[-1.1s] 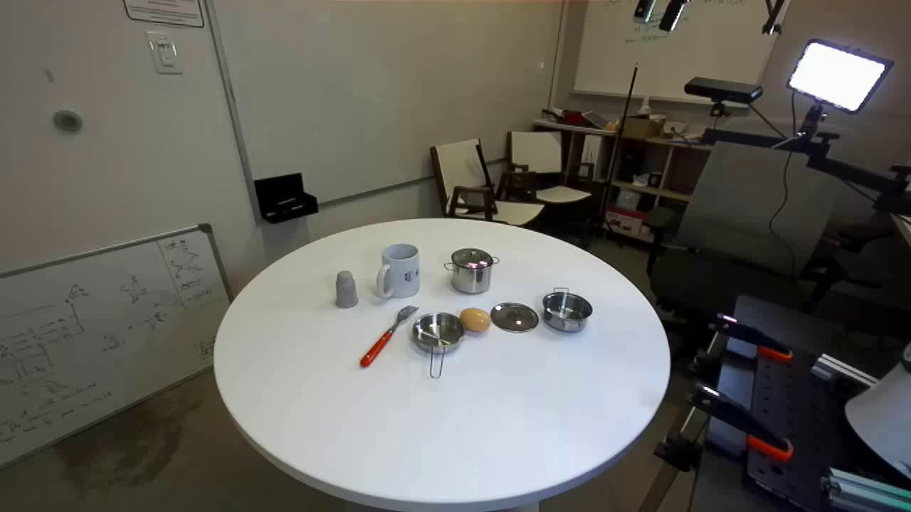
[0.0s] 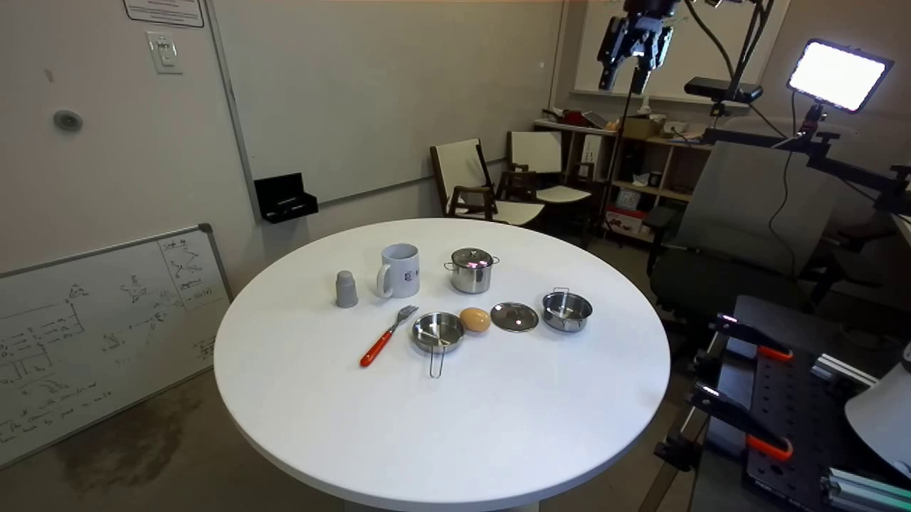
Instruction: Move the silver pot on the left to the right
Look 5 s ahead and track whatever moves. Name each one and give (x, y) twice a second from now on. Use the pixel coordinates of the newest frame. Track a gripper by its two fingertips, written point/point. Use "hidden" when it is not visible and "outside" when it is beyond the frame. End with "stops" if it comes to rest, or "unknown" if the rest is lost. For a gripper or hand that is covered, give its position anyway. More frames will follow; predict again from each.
gripper: (634, 94)/(604, 95) (625, 155)/(590, 161) (626, 186)/(591, 193) (619, 202)/(585, 208) (601, 260)/(569, 261) (602, 279)/(571, 283) (602, 281)/(571, 285) (603, 291)/(573, 297) (602, 301)/(573, 308) (594, 308)/(577, 312) (585, 308)/(583, 309)

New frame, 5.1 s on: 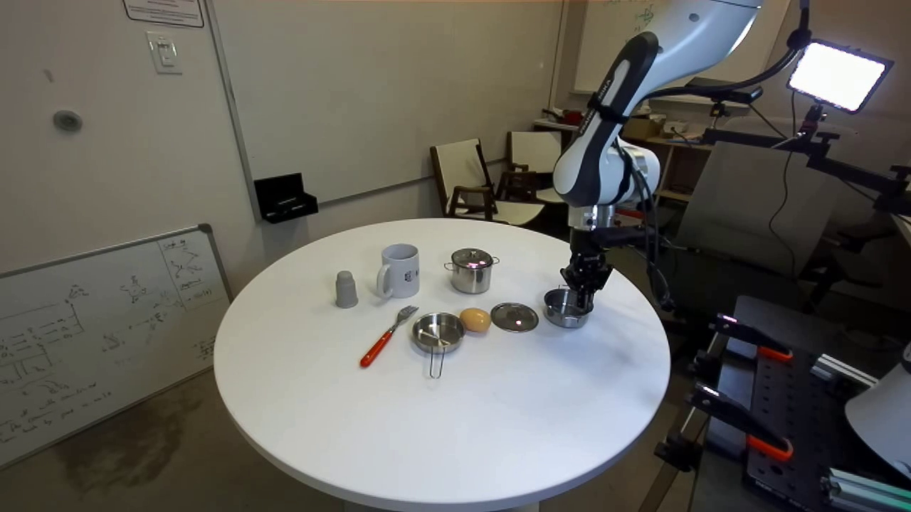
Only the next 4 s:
shallow silver pot with two handles: (568, 307) (560, 291) (557, 277) (540, 274) (532, 273) (537, 283) stops
gripper: (585, 308)/(583, 309) (575, 292)/(574, 293) (567, 272)/(566, 273) (547, 267)/(547, 268) (534, 262)/(534, 264) (542, 275)/(542, 277) (540, 276)/(540, 277) (538, 270)/(536, 279) (537, 254)/(530, 271)

